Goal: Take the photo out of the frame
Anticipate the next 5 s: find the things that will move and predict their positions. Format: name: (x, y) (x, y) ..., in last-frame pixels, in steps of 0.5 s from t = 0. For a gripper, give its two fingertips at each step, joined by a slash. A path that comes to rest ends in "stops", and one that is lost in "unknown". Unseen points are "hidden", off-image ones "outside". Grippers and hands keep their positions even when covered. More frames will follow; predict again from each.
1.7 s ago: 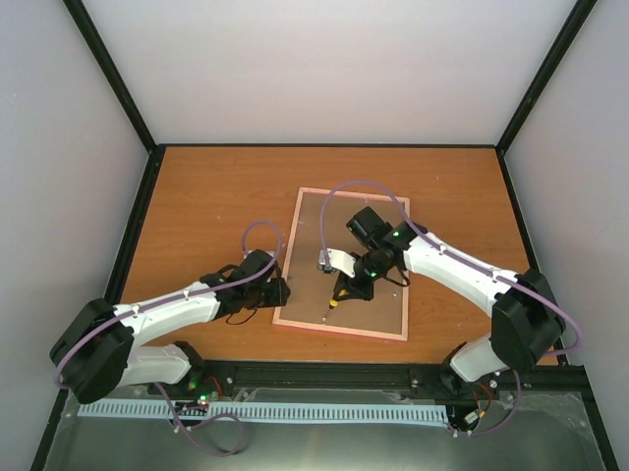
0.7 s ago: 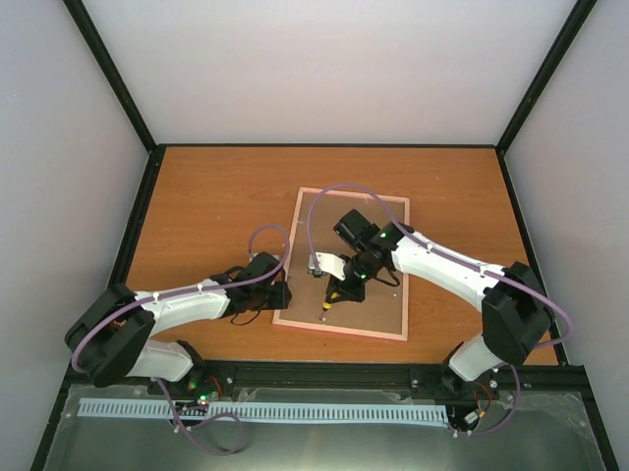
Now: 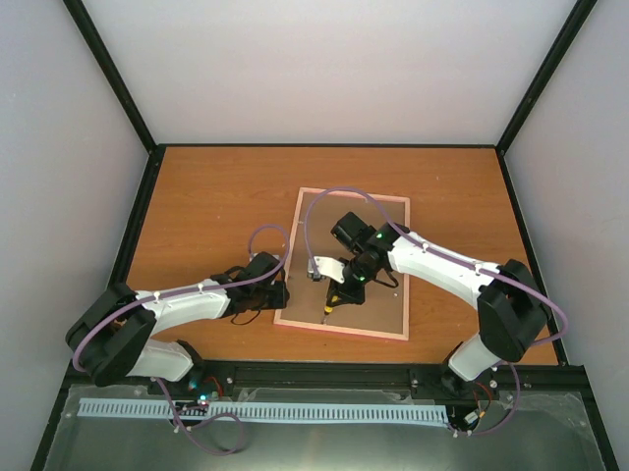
pink wooden picture frame: (349, 260) (350, 260) (351, 259) (350, 259) (349, 260) (359, 265) (364, 267) stops
yellow screwdriver: (330, 305) (336, 297) (341, 290) (343, 288) (343, 291) (331, 271) (326, 263) (320, 263) (312, 265) (312, 266) (315, 260)
robot's left gripper: (279, 296)/(288, 296) (281, 295)/(286, 295) (281, 295)/(286, 295) (281, 295)/(286, 294) (281, 296)/(286, 296) (288, 297)/(292, 298) (291, 293)/(304, 295) (291, 292)/(302, 294) stops
robot's right gripper: (329, 304)/(330, 300) (334, 305)/(334, 301) (343, 295)/(344, 290) (343, 296)/(343, 292) (343, 291)/(343, 287) (327, 265)/(329, 261) (328, 260)/(330, 256) (316, 260)/(317, 256) (310, 263)/(311, 260) stops

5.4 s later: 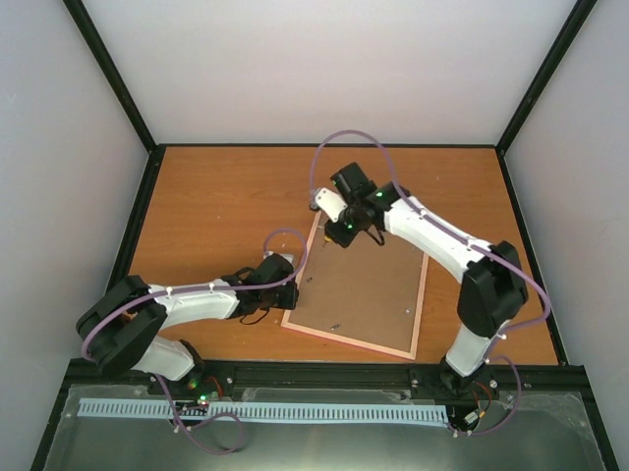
pink wooden picture frame: (365, 268) (360, 268) (352, 267) (342, 270) (342, 270) (342, 270) (348, 274) (367, 283) stops
yellow screwdriver: (329, 235) (362, 243) (384, 240) (380, 243) (374, 258) (369, 262) (369, 263) (371, 261) (366, 249) (343, 233) (326, 236)
robot's left gripper: (292, 293)/(297, 294) (287, 291)/(292, 292) (279, 289)/(283, 289) (272, 301)/(288, 299) (265, 244)/(280, 241) (274, 246)/(288, 244) (286, 282)/(300, 282) (291, 269)/(306, 268) (297, 264)/(309, 263) (299, 267)/(311, 266) (303, 267)/(310, 266)
robot's right gripper: (328, 235)/(330, 231) (365, 241)/(367, 238) (386, 239)/(389, 235) (384, 239)/(387, 236) (374, 256)/(377, 253) (371, 260)/(373, 257) (372, 261)/(374, 257) (373, 260)/(376, 256) (370, 248)/(372, 245) (338, 227)/(340, 224) (325, 235)/(327, 233)

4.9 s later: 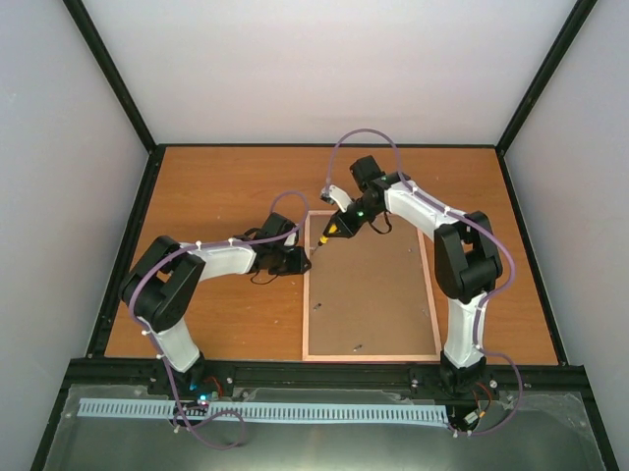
pink wooden picture frame: (367, 283) (367, 283) (365, 283) (359, 281) (359, 281) (359, 277) (360, 254) (360, 244) stops
yellow screwdriver: (326, 236) (326, 231) (356, 221) (399, 247) (426, 229) (423, 224) (429, 219) (422, 224) (410, 235) stops
robot's left gripper: (302, 267)/(310, 266) (305, 266)/(309, 266) (300, 265)/(303, 264) (296, 258)/(310, 263) (360, 338)/(363, 356) (372, 344)/(373, 357) (393, 317)/(397, 325) (362, 258)/(377, 277) (281, 172)/(308, 174) (285, 172)/(308, 179) (288, 189)/(307, 195)
robot's right gripper: (325, 235)/(327, 233) (327, 228)/(330, 226) (359, 218)/(362, 215) (402, 253)/(405, 249) (428, 225)/(432, 222) (425, 222)/(429, 220) (429, 218)/(433, 216) (428, 217)/(432, 215) (413, 232)/(416, 230) stops

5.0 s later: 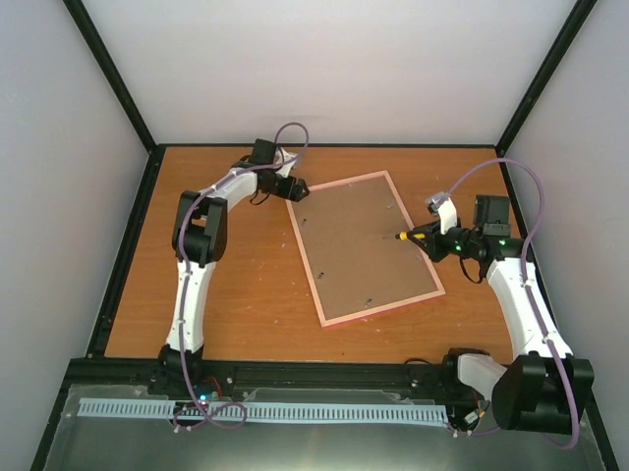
pink wooden picture frame: (360, 243) (359, 246) (352, 254) (347, 261) (349, 262) (352, 264) (354, 271) (354, 271) (354, 271) (350, 277) (343, 282)
yellow screwdriver: (406, 236) (406, 236) (406, 236) (406, 237) (405, 237) (405, 237) (405, 237) (405, 237) (405, 237) (400, 237) (363, 230)
robot's left gripper: (287, 188)/(307, 194) (274, 215)/(285, 217) (258, 214)/(279, 214) (283, 194)/(300, 198) (288, 209)/(300, 212) (278, 225)/(285, 226) (265, 271)/(280, 270) (269, 240)/(284, 240) (271, 255)/(283, 255) (267, 271)/(272, 271) (262, 286)/(266, 285)
robot's right gripper: (410, 234)/(413, 232) (410, 234)/(413, 232) (410, 235)/(413, 233) (410, 234)/(413, 232) (409, 235)/(412, 233) (409, 235)/(412, 234) (409, 236)/(412, 234) (409, 236)/(412, 234) (409, 235)/(412, 234) (409, 236)/(412, 234) (367, 222)/(369, 220)

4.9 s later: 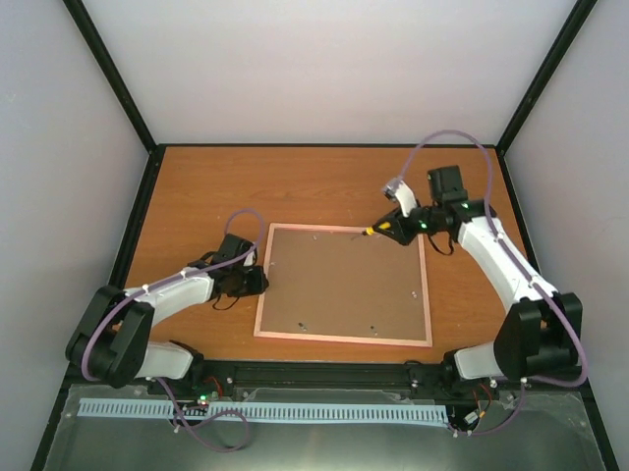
yellow screwdriver: (371, 231) (309, 228) (281, 250) (283, 254) (282, 252) (281, 251) (280, 249) (312, 254) (345, 259) (353, 262) (352, 265)
robot's left gripper: (262, 285)/(267, 284) (259, 289)/(264, 288) (261, 287)/(266, 286) (262, 287)/(266, 286) (263, 287)/(267, 286) (263, 287)/(267, 286) (263, 287)/(267, 286) (262, 286)/(267, 285) (273, 240)/(287, 242) (336, 268)/(344, 284) (341, 258)/(348, 270)
robot's right gripper: (375, 227)/(377, 225) (311, 225)/(312, 222) (280, 248)/(282, 245) (282, 252)/(284, 249) (281, 249)/(283, 246) (280, 248)/(282, 246) (281, 246)/(283, 244) (301, 219)/(304, 216) (356, 249)/(358, 246) (353, 258)/(355, 255) (352, 263)/(353, 260)

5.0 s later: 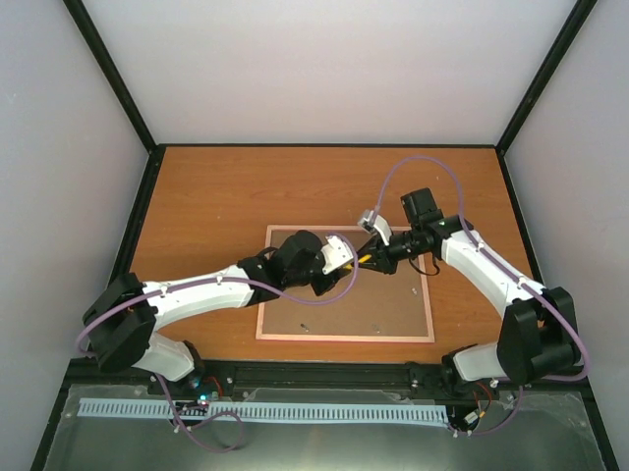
yellow screwdriver: (352, 265) (352, 265) (352, 265) (344, 261) (275, 248) (241, 255) (235, 263) stops
robot's left gripper: (341, 258)/(348, 271) (348, 264)/(351, 270) (350, 265)/(353, 272) (346, 263)/(349, 270) (274, 240)/(280, 242) (237, 258)/(243, 257) (229, 264)/(237, 263) (223, 257)/(238, 255) (225, 213)/(248, 213) (207, 216)/(242, 215) (190, 221)/(226, 213)
robot's right gripper: (352, 263)/(353, 260) (351, 263)/(352, 260) (351, 264)/(352, 262) (350, 266)/(355, 255) (354, 259)/(363, 239) (356, 258)/(366, 238) (356, 257)/(367, 237) (357, 256)/(369, 236) (346, 283)/(351, 261) (343, 341)/(339, 317) (346, 348)/(343, 330)

